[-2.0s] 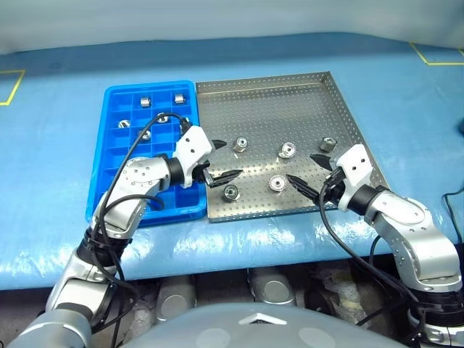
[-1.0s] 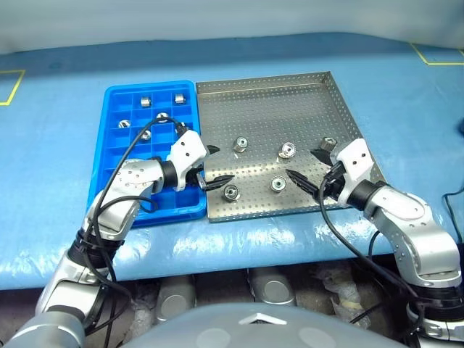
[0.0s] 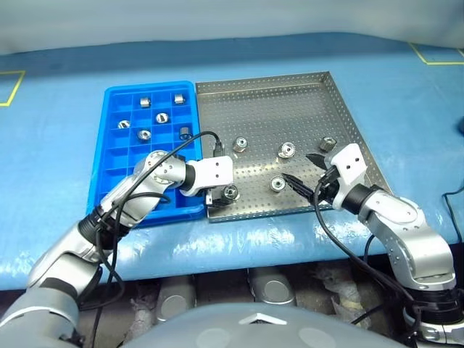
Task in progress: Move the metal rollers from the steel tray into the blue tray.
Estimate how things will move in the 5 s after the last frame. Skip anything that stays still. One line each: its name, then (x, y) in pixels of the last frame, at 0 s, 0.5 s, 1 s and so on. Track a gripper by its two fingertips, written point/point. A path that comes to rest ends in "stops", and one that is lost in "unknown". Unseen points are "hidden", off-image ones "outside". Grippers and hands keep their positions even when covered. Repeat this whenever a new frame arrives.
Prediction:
metal roller: (231, 193) (232, 191) (228, 193) (227, 193) (226, 193) (223, 179) (218, 155) (170, 148) (137, 146) (134, 150) hidden
metal roller: (240, 144) (242, 145) (239, 144) (237, 145) (236, 145) (234, 145) (232, 145) (243, 145) (250, 146) (253, 146) (247, 145)
metal roller: (287, 150) (289, 151) (285, 150) (283, 150) (282, 149) (280, 149) (279, 149) (289, 152) (297, 153) hidden hidden
metal roller: (328, 144) (329, 146) (326, 144) (324, 143) (322, 142) (320, 142) (319, 141) (331, 146) (339, 150) (343, 152) (335, 148)
metal roller: hidden hidden hidden hidden hidden hidden (338, 172) (349, 178) (355, 182) (358, 184) hidden
left gripper: (228, 178)/(227, 204) (233, 184)/(236, 194) (240, 179)/(242, 191) (238, 179)/(239, 192) (230, 183)/(229, 200) (228, 173)/(228, 186) (222, 151)/(224, 162) (170, 143)/(177, 153) (135, 142)/(145, 148) (131, 134)/(160, 138) (190, 125)/(215, 139)
right gripper: (281, 173)/(305, 155) (282, 172)/(307, 153) (283, 169)/(307, 150) (283, 169)/(308, 150) (283, 169)/(308, 150) (276, 174)/(299, 154) (264, 184)/(283, 160) (238, 188)/(253, 157) (233, 185)/(248, 154) (236, 179)/(253, 150) (246, 176)/(266, 150)

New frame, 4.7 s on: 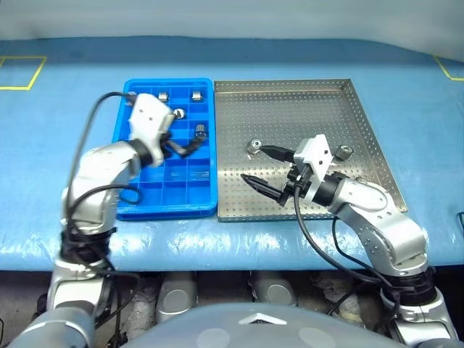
metal roller: (254, 146) (242, 145) (230, 144) (222, 140) (222, 137) (225, 140) (225, 140) (224, 137) (227, 136) (226, 138) (230, 130)
metal roller: (344, 152) (330, 145) (315, 138) (315, 139) (319, 140) (323, 142) (322, 141) (321, 141) (324, 142) (321, 141) (320, 140)
metal roller: (359, 185) hidden hidden hidden (338, 172) (341, 173) (339, 173) (339, 173) (341, 173) (339, 172) (338, 172)
left gripper: (173, 120)/(204, 136) (202, 128)/(222, 141) (232, 136)/(240, 146) (225, 134)/(231, 145) (222, 129)/(228, 135) (225, 128)/(231, 134) (227, 132)/(233, 146) (231, 129)/(237, 137) (227, 128)/(235, 138) (226, 131)/(233, 140) (232, 124)/(239, 132)
right gripper: (241, 175)/(259, 148) (250, 176)/(270, 151) (259, 178)/(281, 154) (257, 176)/(280, 153) (252, 175)/(274, 151) (247, 175)/(268, 151) stops

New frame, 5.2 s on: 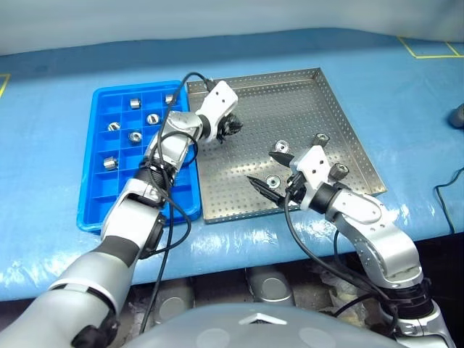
metal roller: (110, 163) hidden hidden (138, 149) (138, 148) (116, 159) (92, 175) (87, 178) (88, 178) hidden hidden
metal roller: (233, 124) (201, 138) (170, 161) (139, 184) hidden (109, 203) (91, 221) (87, 224) (87, 224) hidden (110, 204)
metal roller: (273, 182) (273, 182) hidden hidden hidden (277, 184) (258, 179) (254, 178) (254, 173) (208, 146) (164, 146)
metal roller: (281, 148) (281, 148) (291, 152) (302, 155) hidden (286, 150) (264, 145) (260, 144) (261, 143) (272, 146) (285, 149)
metal roller: (320, 140) (320, 140) (332, 146) (344, 153) (349, 155) (326, 144) (301, 134) (296, 132) (296, 132) (310, 137) (325, 143)
metal roller: (339, 172) (338, 172) (348, 179) (359, 186) (364, 189) hidden (316, 160) (316, 160) (317, 160) (329, 167) (343, 175)
left gripper: (236, 118)/(243, 125) (204, 130)/(213, 145) (166, 147)/(182, 163) (128, 164)/(151, 182) (179, 150)/(202, 174) (253, 147)/(265, 177) (261, 163)/(266, 193) (260, 171)/(263, 189) (260, 166)/(264, 181) (213, 140)/(221, 150) (167, 140)/(177, 148)
right gripper: (246, 176)/(268, 153) (239, 180)/(257, 153) (225, 189)/(240, 159) (211, 197)/(223, 165) (233, 187)/(249, 159) (269, 186)/(292, 163) (272, 186)/(298, 165) (271, 182)/(298, 161) (269, 184)/(293, 163) (249, 186)/(269, 161) (240, 185)/(258, 158)

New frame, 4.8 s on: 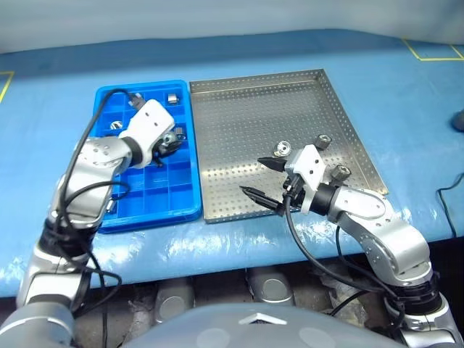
metal roller: hidden hidden hidden hidden (125, 155) (119, 158) hidden hidden (138, 148) (143, 146) (131, 152)
metal roller: (108, 205) (112, 202) (117, 198) (120, 195) hidden hidden hidden (113, 199) (127, 189) (132, 187) (122, 193)
metal roller: (169, 140) (156, 156) (143, 173) (149, 173) hidden hidden hidden (144, 178) (158, 171) (163, 170) hidden
metal roller: (283, 149) (288, 150) (294, 152) (298, 153) (295, 152) (291, 149) (269, 135) (239, 126) (187, 140) (184, 144) (175, 153)
metal roller: (323, 142) (329, 145) (335, 148) (338, 149) (338, 149) hidden hidden (333, 146) (351, 156) (356, 160) (343, 153)
metal roller: (341, 173) (347, 177) (352, 180) (355, 181) hidden hidden hidden hidden (366, 191) (370, 195) (359, 187)
left gripper: (173, 134)/(182, 143) (158, 150)/(170, 157) (144, 165)/(159, 170) (166, 131)/(195, 153) (222, 142)/(241, 172) (233, 149)/(250, 179) (188, 145)/(209, 173) (145, 145)/(170, 169) (115, 155)/(147, 177) (123, 159)/(153, 180) (182, 151)/(208, 176)
right gripper: (240, 186)/(257, 159) (241, 184)/(259, 157) (242, 181)/(260, 154) (255, 164)/(278, 144) (272, 148)/(298, 140) (282, 149)/(297, 141) (260, 136)/(276, 127) (230, 129)/(245, 119) (179, 142)/(192, 132) (178, 139)/(193, 128) (244, 132)/(268, 123)

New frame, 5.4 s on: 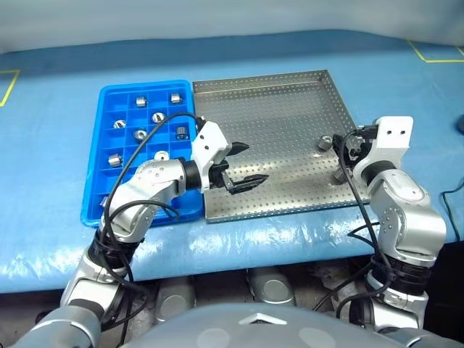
metal roller: (115, 160) (117, 159) (119, 159) (119, 158) (125, 155) (128, 153) (130, 153) (128, 153) (123, 156) (118, 159) (119, 158)
metal roller: (108, 203) (109, 203) (111, 201) (112, 200) (116, 197) (120, 195) (120, 195) hidden hidden (112, 201) (112, 201)
metal roller: (162, 157) (163, 157) (165, 157) (166, 156) (171, 155) (174, 153) (174, 153) (173, 154) (168, 155) stops
metal roller: (326, 143) (327, 144) (328, 143) (306, 138) (206, 155) (172, 184) (168, 193) (166, 194) hidden hidden hidden
metal roller: (342, 175) (343, 176) (345, 176) (347, 177) (353, 181) (357, 185) (359, 185) hidden hidden (346, 177) (344, 175)
left gripper: (249, 146)/(269, 176) (261, 155)/(277, 187) (257, 155)/(274, 186) (226, 142)/(245, 171) (145, 118)/(171, 147) (139, 134)/(163, 162) (154, 140)/(177, 167) (227, 154)/(245, 183) (254, 162)/(270, 192) (275, 168)/(290, 198) (271, 168)/(286, 197)
right gripper: (334, 135)/(358, 134) (320, 136)/(342, 137) (321, 140)/(336, 138) (298, 136)/(312, 131) (198, 158)/(210, 146) (163, 185)/(176, 172) (177, 182)/(194, 165) (283, 148)/(304, 138) (311, 163)/(334, 157) (333, 175)/(356, 172) (333, 173)/(352, 170)

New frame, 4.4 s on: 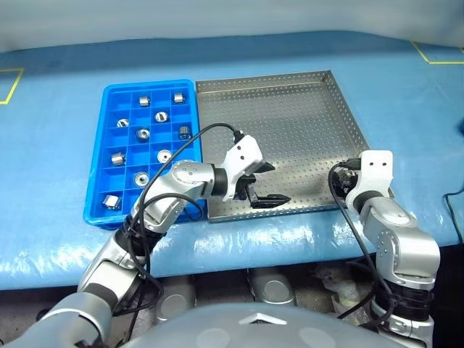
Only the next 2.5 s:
metal roller: (112, 202) (112, 201) (112, 201) (115, 200) (121, 196) (128, 193)
metal roller: (141, 179) (142, 179) (142, 178) (145, 177) (151, 174) (157, 172)
metal roller: (165, 157) (165, 156) (165, 156) (169, 155) (175, 153) (181, 152)
metal roller: (346, 178) (344, 176) (343, 174) (290, 167) (244, 168) (199, 170)
left gripper: (276, 168)/(291, 199) (272, 168)/(287, 198) (268, 167)/(283, 196) (230, 157)/(249, 185) (191, 154)/(212, 180) (152, 150)/(176, 175)
right gripper: (334, 175)/(357, 172) (333, 173)/(353, 170) (332, 171)/(349, 169) (278, 159)/(298, 150) (232, 152)/(253, 141) (186, 146)/(209, 133)

